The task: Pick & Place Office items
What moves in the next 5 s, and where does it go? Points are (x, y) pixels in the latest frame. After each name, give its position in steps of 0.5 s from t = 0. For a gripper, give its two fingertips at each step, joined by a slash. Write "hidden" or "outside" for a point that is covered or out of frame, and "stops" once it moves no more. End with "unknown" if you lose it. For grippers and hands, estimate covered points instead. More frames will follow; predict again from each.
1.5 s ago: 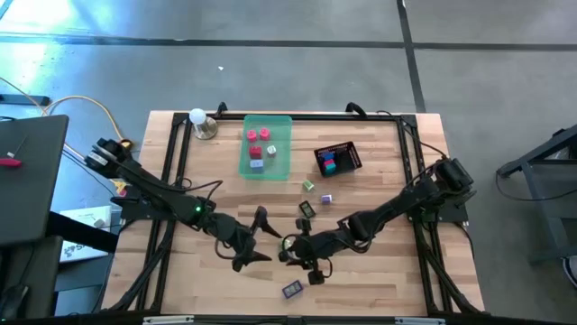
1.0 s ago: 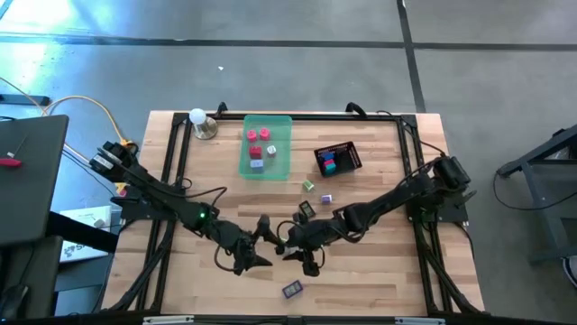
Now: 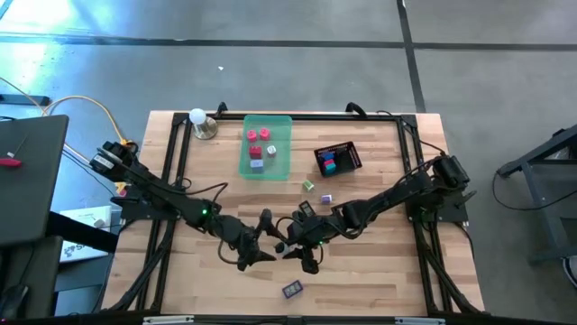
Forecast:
robot's left gripper: (287, 241)/(277, 259) (291, 251)/(280, 265) (293, 252)/(283, 263) (287, 258)/(283, 263) (280, 239)/(280, 247) (270, 225)/(271, 233) (274, 186)/(276, 193) (269, 158)/(273, 162) (273, 161)/(277, 165) stops
robot's right gripper: (283, 257)/(282, 249) (283, 256)/(282, 249) (283, 256)/(282, 248) (284, 258)/(282, 248) (294, 255)/(294, 240) (305, 259)/(307, 245) (309, 265)/(309, 250) stops

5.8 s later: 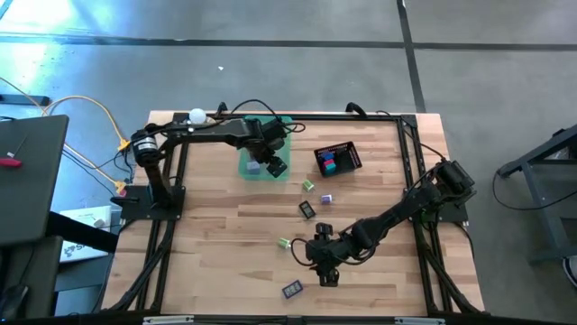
robot's left gripper: (271, 160)/(278, 168) (257, 174)/(264, 185) (244, 229)/(241, 244) (244, 243)/(240, 257) (257, 243)/(252, 258) (257, 240)/(254, 254) stops
robot's right gripper: (310, 268)/(310, 252) (314, 271)/(313, 256) (317, 277)/(316, 262) (330, 263)/(335, 250) (324, 240)/(328, 227) (311, 253)/(313, 239) (310, 242)/(315, 229) (333, 226)/(340, 216) (338, 213)/(344, 201) (340, 207)/(343, 194) (329, 205)/(332, 192)

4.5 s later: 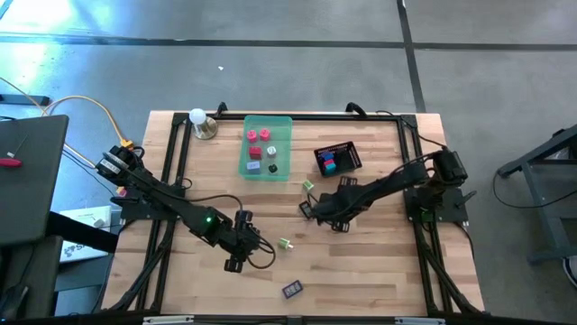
purple USB charger: hidden hidden hidden hidden hidden hidden hidden hidden hidden (338, 249) (329, 274)
robot's left gripper: (255, 239)/(252, 253) (255, 238)/(253, 253) (255, 238)/(253, 253) (255, 238)/(253, 253) (255, 238)/(253, 253) (255, 238)/(252, 253) (255, 238)/(252, 253) (259, 227)/(259, 242) (270, 223)/(272, 238) (291, 245)/(290, 262) (296, 264)/(287, 284)
robot's right gripper: (340, 207)/(343, 194) (329, 205)/(332, 192) (329, 203)/(330, 190) (327, 206)/(326, 193) (326, 208)/(325, 195) (325, 209)/(324, 196) (328, 206)/(327, 200) (331, 212)/(331, 205) (332, 231)/(334, 223) (337, 246)/(340, 237) (328, 297)/(329, 285)

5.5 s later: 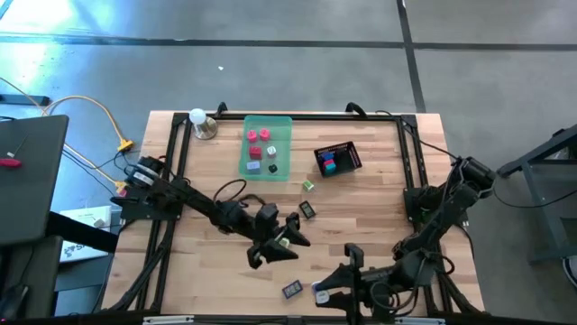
purple USB charger: (320, 292) (308, 279) (313, 277) (309, 273) (307, 276) (306, 264) (306, 261) stops
robot's left gripper: (309, 248)/(298, 259) (308, 255)/(294, 264) (307, 251)/(296, 268) (307, 264)/(295, 281) (310, 258)/(300, 275) (315, 253)/(307, 271) (312, 256)/(307, 275) (313, 255)/(308, 274) (313, 253)/(309, 272) (313, 255)/(310, 267) (312, 259)/(310, 271)
robot's right gripper: (318, 302)/(317, 291) (306, 288)/(305, 278) (311, 284)/(310, 272) (306, 280)/(305, 268) (305, 286)/(304, 274) (302, 271)/(302, 259) (302, 268)/(303, 257) (299, 263)/(301, 252) (298, 262)/(300, 251) (297, 262)/(299, 251) (297, 270)/(300, 250)

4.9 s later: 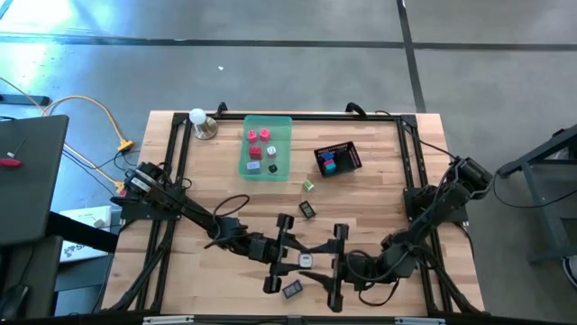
purple USB charger: (306, 260) (300, 257) (285, 216) hidden hidden hidden hidden hidden hidden hidden hidden
robot's left gripper: (312, 258)/(310, 269) (311, 260)/(309, 272) (287, 209)/(287, 219) (251, 171)/(253, 178) (248, 146)/(246, 152) (259, 143)/(254, 148) (265, 147)/(258, 151) (267, 150)/(260, 153) (266, 144)/(260, 147) (266, 135)/(260, 139) (263, 125)/(258, 129)
robot's right gripper: (297, 267)/(299, 250) (311, 269)/(316, 248) (326, 264)/(335, 245) stops

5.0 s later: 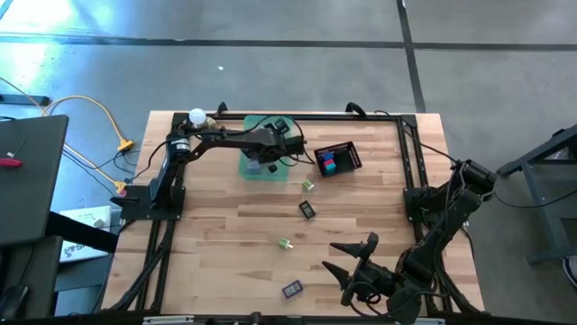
robot's left gripper: (263, 125)/(258, 129) (265, 123)/(260, 127) (268, 123)/(263, 126) (262, 125)/(256, 129) (261, 126)/(255, 130) (261, 127)/(256, 132) (263, 130)/(257, 135) (262, 131)/(255, 136) (262, 131)/(255, 137) (261, 132)/(255, 137) (263, 135)/(258, 141)

